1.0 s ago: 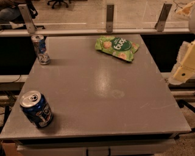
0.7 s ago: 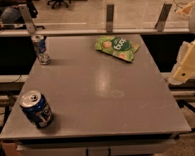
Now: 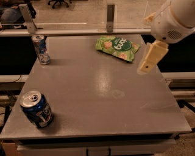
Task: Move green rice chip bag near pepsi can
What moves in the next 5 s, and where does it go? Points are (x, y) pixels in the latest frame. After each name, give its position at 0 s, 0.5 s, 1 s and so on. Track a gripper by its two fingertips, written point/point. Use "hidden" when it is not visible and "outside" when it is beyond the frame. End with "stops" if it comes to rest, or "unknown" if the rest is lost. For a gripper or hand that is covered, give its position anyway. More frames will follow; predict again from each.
green rice chip bag: (117, 48) (117, 48) (117, 48) (117, 48) (117, 48) (116, 48) (113, 45) (111, 41) (110, 36) (106, 41) (99, 52)
robot gripper: (140, 72)/(144, 21) (123, 64)/(130, 22) (114, 58)/(124, 22) (109, 58)/(119, 29) (108, 57)/(115, 35) (108, 54)/(112, 39) (107, 48)/(111, 37) (107, 42)/(110, 34) (107, 37)/(110, 30) (103, 43)/(106, 34) (97, 54)/(99, 43)

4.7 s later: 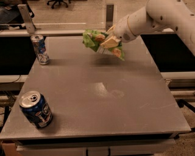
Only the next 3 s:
green rice chip bag: (104, 44) (96, 57) (89, 70) (86, 78) (82, 87) (82, 90) (83, 93)
robot gripper: (101, 45)/(104, 35) (95, 59)/(96, 47) (89, 73)/(89, 58) (86, 81)/(84, 66) (83, 89)/(80, 74) (84, 96)/(78, 74) (90, 106)/(76, 67)

